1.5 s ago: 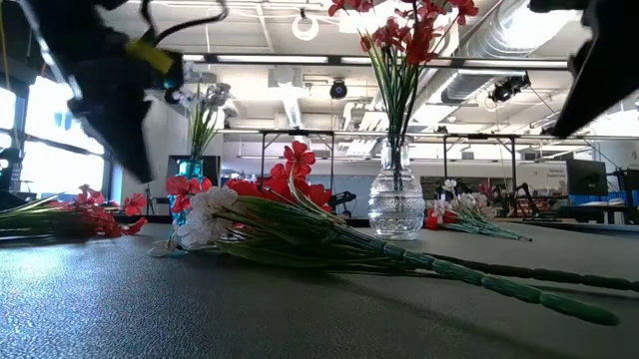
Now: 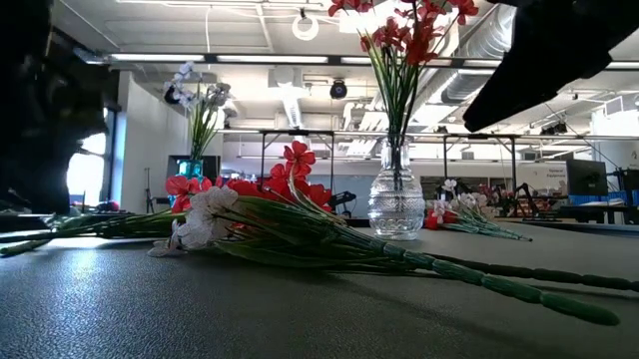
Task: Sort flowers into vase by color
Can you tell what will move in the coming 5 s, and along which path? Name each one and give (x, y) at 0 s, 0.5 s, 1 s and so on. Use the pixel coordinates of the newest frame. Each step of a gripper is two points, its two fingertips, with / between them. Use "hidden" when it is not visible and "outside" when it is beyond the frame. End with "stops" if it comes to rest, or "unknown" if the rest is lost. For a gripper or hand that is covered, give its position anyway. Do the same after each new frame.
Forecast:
white tulip: (75, 228) (84, 228) (94, 228) (102, 228) (108, 224) (144, 174) (192, 22) (146, 15) (226, 15) (259, 20) (271, 31)
left gripper: (55, 227)/(42, 227) (82, 225)/(68, 225) (109, 223)/(94, 222) (125, 223)/(107, 222) (125, 221)/(109, 221) (152, 167)/(146, 169) (200, 22)/(195, 27) outside outside outside outside
right gripper: (463, 120)/(469, 132) (458, 119)/(466, 131) (453, 117)/(462, 131) (450, 116)/(460, 130) (449, 116)/(459, 130) (446, 111)/(455, 126) (430, 88)/(435, 106) outside (357, 8)/(363, 23) (345, 2)/(351, 12) (334, 1)/(363, 31)

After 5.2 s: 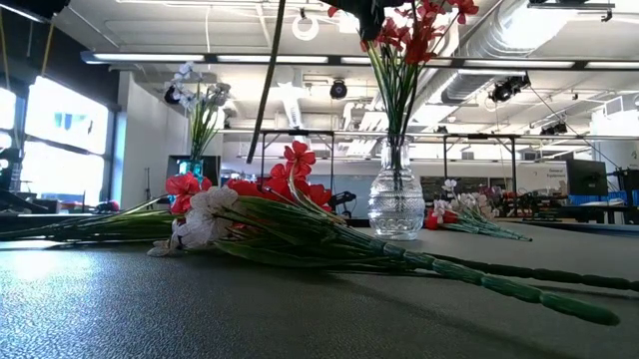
white tulip: (277, 35) (261, 30) (245, 24) (229, 20) (210, 28) (195, 48) (193, 67) (196, 86) (199, 103) (199, 102) (194, 104)
left gripper: outside outside outside outside (215, 18)/(210, 21) (198, 51)/(195, 54) (195, 67)/(191, 71) (200, 85)/(196, 90) (201, 98)/(196, 102) (200, 100)/(186, 103) (195, 106)/(175, 108)
right gripper: (329, 0)/(367, 39) (331, 12)/(360, 43) (333, 25)/(352, 47) (336, 46)/(349, 60) (337, 81)/(347, 92) (330, 86)/(333, 98) stops

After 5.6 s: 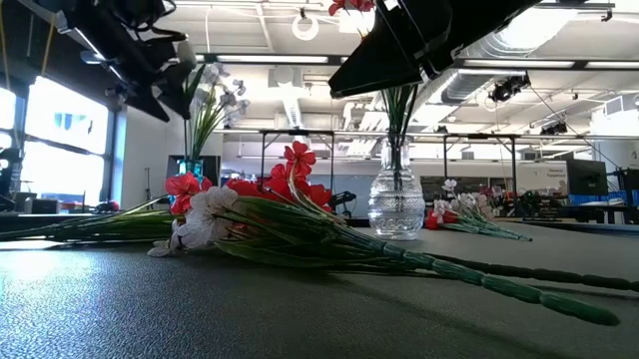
white tulip: (187, 116) (194, 118) (201, 121) (207, 123) stops
red flower bunch: (344, 231) (344, 231) (344, 231) (344, 231) (344, 231) (344, 231) (343, 230) (341, 227) (336, 226) (331, 226) (340, 199)
white flower bunch: (334, 249) (334, 249) (334, 249) (334, 249) (334, 249) (334, 249) (336, 249) (337, 247) (332, 246) (326, 245) (296, 241)
left gripper: (189, 120)/(168, 122) (185, 85)/(172, 98) (182, 50)/(177, 75) (186, 34)/(186, 66) (217, 95)/(211, 117) (248, 156)/(237, 169) (221, 143)/(217, 164) (206, 130)/(206, 154) stops
right gripper: (329, 85)/(333, 98) (335, 86)/(340, 99) (340, 87)/(347, 100) (349, 90)/(357, 107) (373, 104)/(381, 138) (397, 118)/(404, 170) (361, 155)/(376, 198) (369, 225)/(383, 231) (368, 234)/(381, 239) (366, 243)/(378, 248) (440, 210)/(450, 216)

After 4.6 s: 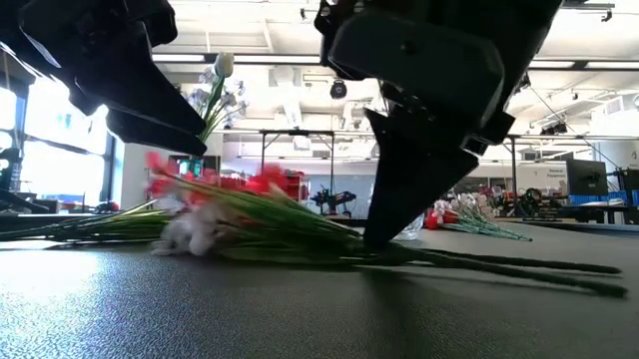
red flower bunch: (329, 225) (348, 194) (361, 197) (359, 206) (357, 207) (386, 148) (490, 43) (574, 20) hidden hidden hidden
white flower bunch: (324, 245) (306, 240) (324, 241) (324, 241) (319, 243) (311, 240) stops
left gripper: (206, 127)/(206, 152) (206, 126)/(206, 152) (207, 124)/(206, 151) (207, 123)/(207, 150) (207, 123)/(207, 149) (207, 123)/(208, 149) (207, 123)/(208, 149) (213, 101)/(218, 130) (233, 41)/(230, 70) (247, 0)/(230, 26) (247, 0)/(241, 24)
right gripper: (365, 244)/(377, 249) (457, 202)/(468, 207) (451, 199)/(462, 204) (459, 227)/(477, 244) (469, 250)/(488, 270) (450, 196)/(460, 205) (504, 69)/(513, 79) (539, 20)/(549, 28) outside outside outside

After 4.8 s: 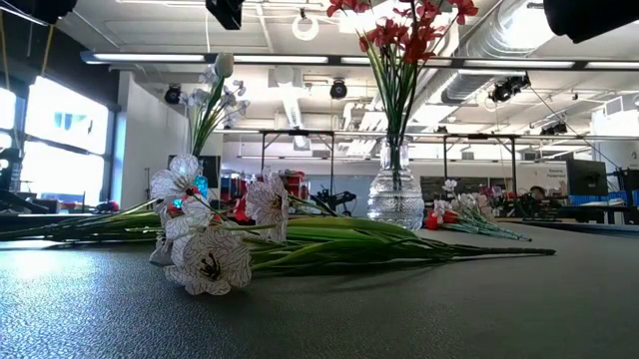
red flower bunch: hidden hidden hidden (257, 20) (462, 30) (449, 28) (428, 25) (418, 19) (413, 21) (406, 34) (402, 51)
left gripper: (243, 0)/(236, 26) (253, 1)/(248, 22) (264, 1)/(261, 18) (275, 2)/(274, 14) (244, 92)/(238, 102) (228, 132)/(219, 144) stops
right gripper: outside outside outside outside (439, 15)/(447, 23) (430, 18)/(438, 26) (414, 23)/(423, 30) outside outside (399, 28)/(409, 38) (405, 24)/(415, 34)

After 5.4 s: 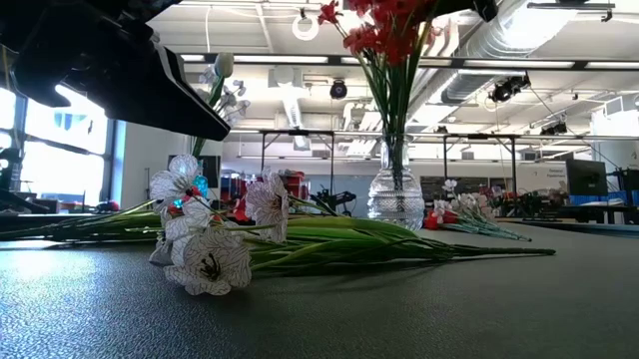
red flower bunch: (401, 55) (389, 71) (389, 78) stops
white flower bunch: (310, 237) (310, 237) (310, 237) (310, 237) (310, 237) (310, 237) (310, 238) (310, 240) (281, 152) (265, 100) hidden
left gripper: (231, 129)/(222, 141) (233, 124)/(224, 136) (226, 127)/(218, 139) (196, 130)/(189, 140) (166, 120)/(158, 129) (136, 110)/(128, 118) (120, 103)/(112, 111) (124, 101)/(119, 111) (68, 85)/(61, 96) (62, 64)/(55, 73) (118, 40)/(112, 44)
right gripper: (409, 10)/(419, 18) (391, 22)/(401, 32) outside outside outside outside (391, 205)/(404, 214) (387, 242)/(407, 259) (331, 166)/(345, 182) (298, 120)/(308, 136) outside

